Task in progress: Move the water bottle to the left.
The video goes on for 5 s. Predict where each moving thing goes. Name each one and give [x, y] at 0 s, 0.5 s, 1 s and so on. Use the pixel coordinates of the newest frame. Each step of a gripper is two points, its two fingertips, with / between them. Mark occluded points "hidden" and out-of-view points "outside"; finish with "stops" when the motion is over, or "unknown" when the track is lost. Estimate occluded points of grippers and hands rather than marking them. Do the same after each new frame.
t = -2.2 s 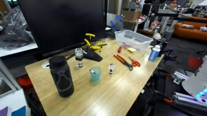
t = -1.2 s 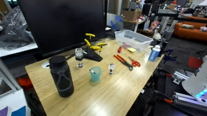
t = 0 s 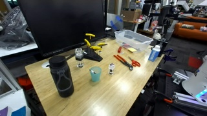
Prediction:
gripper: [165, 34]/[160, 33] [166, 37]/[161, 36] [164, 42]/[156, 41] [165, 45]/[155, 43] [165, 44]/[155, 43] [165, 44]/[155, 43] [165, 44]/[155, 43] [165, 45]/[156, 44] [173, 49]/[165, 49] [172, 50]/[164, 49] [171, 51]/[162, 51]

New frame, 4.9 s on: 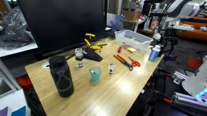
gripper: [172, 50]/[163, 50] [166, 50]/[157, 50] [164, 52]/[155, 52] [163, 54]/[156, 55] [160, 55]/[157, 56] [159, 56]/[159, 56] [161, 57]/[160, 57] [164, 55]/[159, 56] [164, 50]/[156, 51] [162, 49]/[154, 51] [161, 50]/[153, 51]

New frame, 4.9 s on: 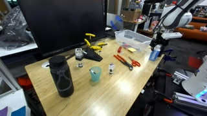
blue water carton with white cap: [155, 53] [155, 53] [155, 53] [155, 53] [154, 54] [152, 54] [145, 53] [132, 54] [129, 57] [126, 60] [123, 60]
gripper: [161, 50]/[153, 51] [161, 51]/[152, 52] [161, 52]/[152, 52] [159, 53]/[152, 52] [158, 53]/[152, 53] [157, 51]/[152, 52] [149, 50]/[146, 52] [134, 51]/[132, 54] [129, 56]/[128, 59] [127, 57]/[127, 59] [123, 56]/[124, 57]

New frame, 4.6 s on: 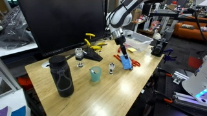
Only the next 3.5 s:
blue water carton with white cap: [125, 60] [122, 60] [119, 60] [117, 58] [115, 55] [115, 56] [117, 57] [118, 58]
gripper: [126, 57]/[127, 58] [123, 56]/[124, 57] [119, 58]/[121, 59] [120, 57]/[121, 59] [118, 52]/[116, 54] [116, 52]/[112, 54] [125, 53]/[118, 56] [126, 52]/[120, 56]

